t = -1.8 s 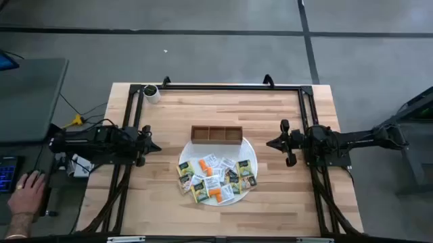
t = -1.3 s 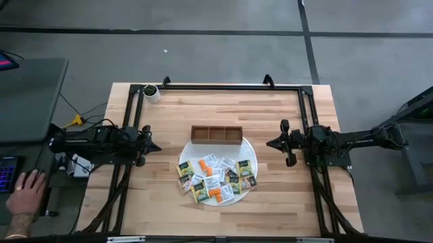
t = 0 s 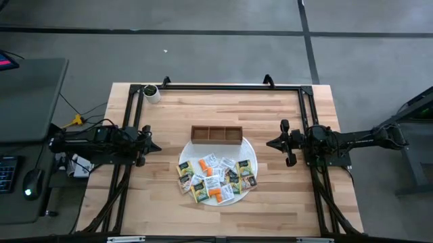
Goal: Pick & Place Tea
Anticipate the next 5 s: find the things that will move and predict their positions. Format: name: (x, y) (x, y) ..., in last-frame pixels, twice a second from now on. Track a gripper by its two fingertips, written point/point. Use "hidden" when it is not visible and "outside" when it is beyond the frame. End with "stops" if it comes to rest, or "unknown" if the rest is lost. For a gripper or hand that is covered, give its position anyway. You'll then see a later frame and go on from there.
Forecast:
robot's left gripper: (161, 150)/(161, 150) (166, 140)/(166, 140) (165, 124)/(165, 124) (165, 127)/(165, 128) (185, 122)/(185, 128) (188, 158)/(187, 163) (180, 176)/(179, 181) (173, 175)/(174, 179) (175, 173)/(176, 177) (174, 175)/(174, 180) (176, 179)/(176, 183)

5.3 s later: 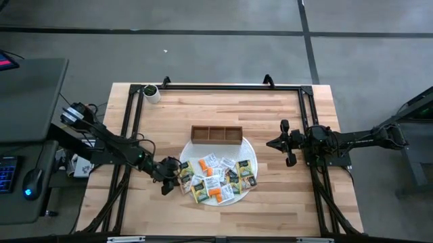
brown tea packet: (185, 184) (187, 185) (187, 185) (188, 183) (188, 176) (182, 158) (183, 138) (196, 128) (200, 127) stops
robot's left gripper: (179, 181)/(180, 185) (182, 183)/(182, 187) (182, 184)/(183, 188) (183, 185)/(183, 185) (183, 176)/(183, 176) (174, 154)/(174, 154) (181, 135)/(181, 135) (197, 127)/(197, 127) (195, 124)/(195, 124) (196, 125)/(196, 125) (198, 128)/(198, 128)

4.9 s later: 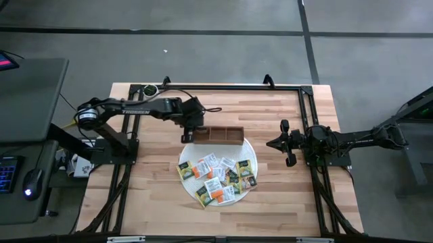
robot's left gripper: (197, 128)/(197, 128) (196, 129)/(196, 130) (196, 125)/(196, 132) (200, 121)/(198, 129) (194, 137)/(194, 144) (198, 157)/(198, 164) (192, 160)/(192, 167) (184, 162)/(183, 170) (178, 168)/(177, 176) stops
robot's right gripper: (266, 145)/(266, 144) (266, 145)/(266, 144) (266, 145)/(266, 144) (266, 142)/(266, 142) (267, 137)/(267, 137) (267, 136)/(267, 136) (264, 145)/(264, 145) (264, 170)/(264, 169) (261, 180)/(262, 180) (258, 185)/(262, 184) (253, 186)/(257, 185)

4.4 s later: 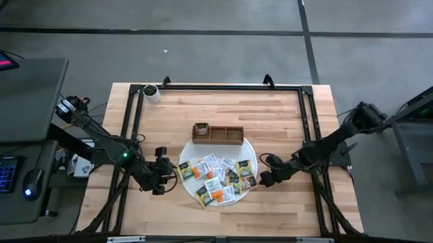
brown tea packet: (248, 182) (248, 182) (248, 182) (248, 182) (248, 182) (247, 182) (247, 175) (246, 159) (235, 149) (214, 138) (208, 136)
robot's left gripper: (177, 168)/(177, 176) (178, 169)/(177, 177) (178, 169)/(177, 177) (178, 169)/(177, 177) (178, 169)/(177, 177) (177, 169)/(177, 177) (177, 170)/(177, 178) (177, 163)/(177, 171) (187, 140)/(186, 149) (193, 131)/(192, 139) (207, 128)/(207, 137)
robot's right gripper: (259, 185)/(264, 183) (254, 187)/(258, 185) (252, 184)/(256, 183) (252, 184)/(255, 183) (253, 184)/(254, 184) (253, 185)/(253, 185) (256, 177)/(256, 177) (255, 157)/(255, 157) (241, 147)/(241, 147) (219, 140)/(219, 140) (215, 138)/(215, 138)

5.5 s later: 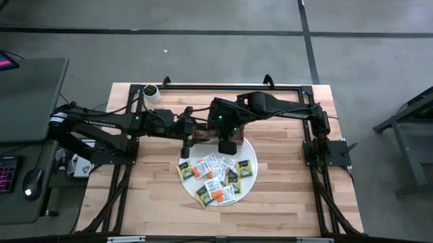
brown tea packet: (208, 136) (208, 136) (208, 135) (200, 126) (192, 124) (196, 122) (199, 125) (201, 128) stops
robot's left gripper: (210, 130)/(210, 139) (210, 134)/(210, 134) (210, 134)/(210, 134) (197, 118)/(197, 118) (188, 120)/(188, 120) (195, 118)/(195, 118) (201, 119)/(201, 119) (201, 121)/(201, 121) (202, 118)/(203, 122) (202, 108)/(202, 114) (190, 136)/(190, 136)
robot's right gripper: (215, 137)/(215, 137) (215, 137)/(215, 137) (214, 137)/(215, 135) (231, 130)/(232, 121) (242, 127)/(244, 119) (245, 137)/(247, 130) (244, 140)/(246, 133) (244, 140)/(246, 133) (244, 140)/(246, 133) (244, 142)/(246, 135) (237, 148)/(238, 141)

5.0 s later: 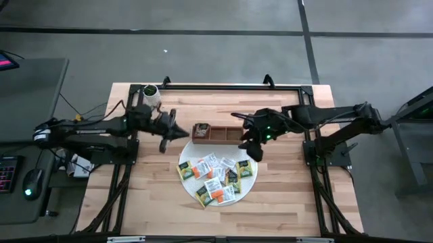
robot's left gripper: (190, 136)/(190, 136) (183, 159)/(183, 159) (187, 173)/(187, 173) (192, 178)/(192, 178) stops
robot's right gripper: (237, 148)/(238, 141) (224, 169)/(225, 163) (219, 186)/(222, 181) (216, 181)/(220, 178) (217, 179)/(221, 176) (217, 185)/(222, 182) (216, 184)/(220, 181) (216, 183)/(220, 181) (214, 188)/(217, 186) (214, 186)/(214, 186) (213, 181)/(213, 181)

